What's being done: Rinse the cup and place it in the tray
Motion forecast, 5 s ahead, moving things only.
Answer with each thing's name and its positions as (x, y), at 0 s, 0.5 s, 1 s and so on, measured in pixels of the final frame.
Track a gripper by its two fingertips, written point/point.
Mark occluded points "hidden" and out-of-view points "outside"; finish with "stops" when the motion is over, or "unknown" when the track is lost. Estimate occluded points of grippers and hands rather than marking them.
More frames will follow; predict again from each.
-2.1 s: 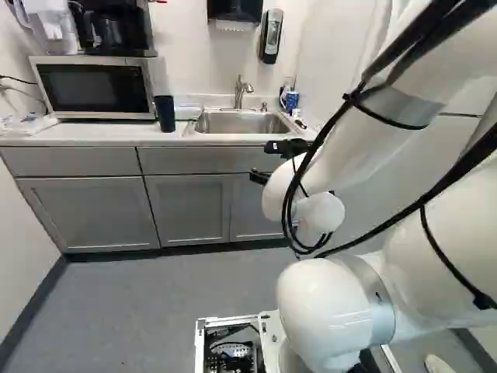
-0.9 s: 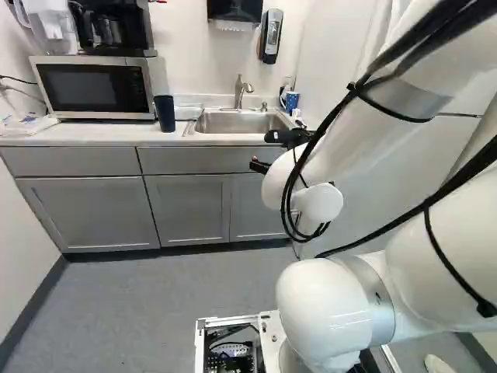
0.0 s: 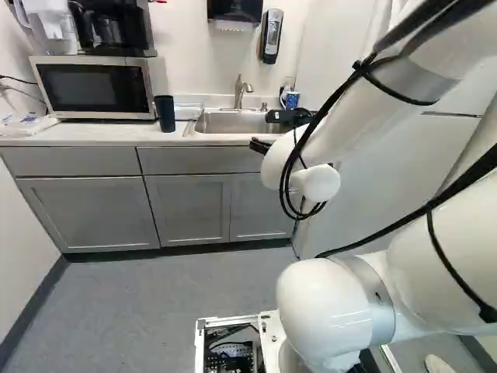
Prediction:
black two-finger gripper: (253, 140)/(297, 143) (253, 128)/(297, 131) (253, 120)/(296, 123) (253, 112)/(296, 114) (252, 104)/(296, 107) (252, 97)/(296, 99) (252, 90)/(295, 92) (252, 83)/(295, 85) (252, 77)/(295, 79) (252, 71)/(295, 74) (252, 65)/(295, 68)

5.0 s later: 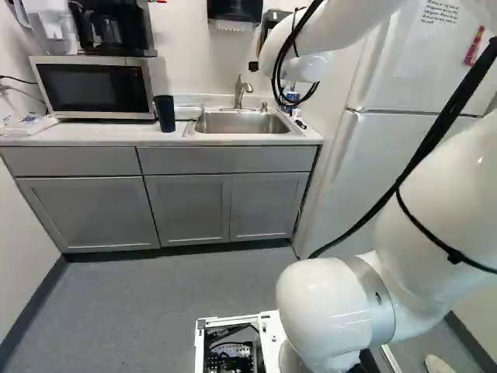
dark blue plastic cup: (165, 113) (165, 113) (163, 114) (169, 115) (175, 115) (182, 116) (192, 117) (198, 118) (198, 120) (193, 123) (192, 124)
metal faucet handle: (239, 81) (239, 81) (238, 81) (248, 82) (257, 82) (268, 83) (283, 84) (294, 86) stops

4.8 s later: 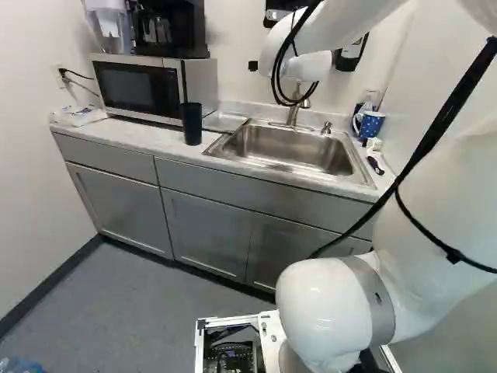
black two-finger gripper: (252, 65)/(295, 68) (255, 68)/(296, 71) (259, 78)/(298, 80) (263, 86)/(298, 87) (265, 87)/(299, 89) (266, 84)/(299, 85) (267, 81)/(300, 82) (268, 82)/(302, 83) (272, 86)/(308, 88) (279, 93)/(316, 96) (285, 106)/(324, 108)

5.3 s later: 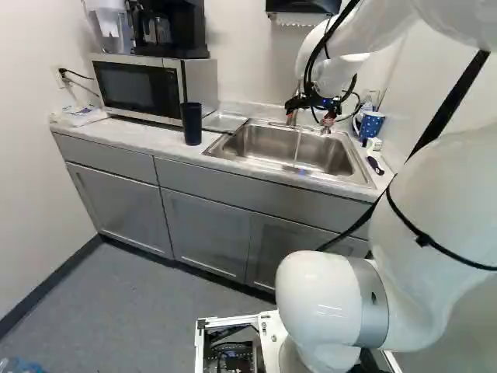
black two-finger gripper: (288, 113)/(329, 116) (289, 124)/(332, 127) (290, 130)/(332, 134) (277, 129)/(319, 133) (264, 129)/(305, 131) (251, 129)/(292, 130) (237, 130)/(277, 128) (224, 130)/(263, 127) (209, 128)/(248, 125) (195, 129)/(233, 123) (184, 131)/(222, 123)

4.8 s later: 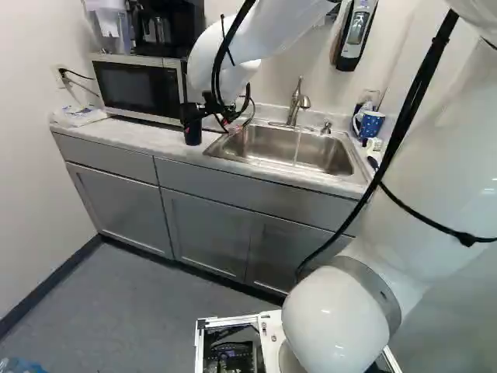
dark blue plastic cup: (192, 124) (192, 124) (192, 124) (192, 124) (192, 124) (192, 124) (192, 124) (191, 124) (191, 124) (193, 121) (200, 114)
black two-finger gripper: (186, 131)/(224, 123) (180, 131)/(218, 124) (177, 131)/(215, 125) (174, 132)/(213, 127) (172, 133)/(211, 127) (172, 132)/(211, 127) (173, 132)/(212, 127) (176, 131)/(208, 127) (179, 129)/(204, 126) (183, 126)/(205, 124) (190, 120)/(211, 118)

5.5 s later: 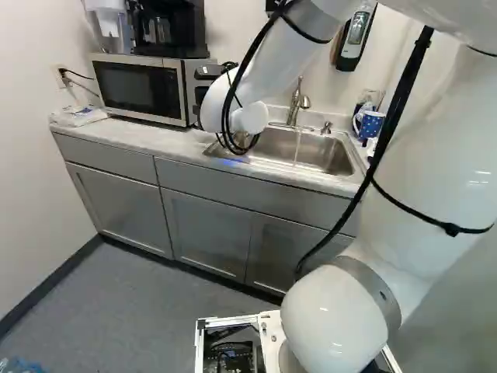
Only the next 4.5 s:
dark blue plastic cup: (207, 108) (220, 108) (233, 108) (245, 110) (257, 117) hidden hidden hidden hidden hidden
black two-finger gripper: (196, 113)/(218, 112) (209, 112)/(231, 111) (222, 111)/(244, 111) (235, 111)/(256, 111) (246, 117)/(268, 117) (256, 125)/(278, 125) (267, 129)/(289, 130) (278, 134)/(300, 135) (289, 135)/(311, 137) (289, 135)/(311, 137)

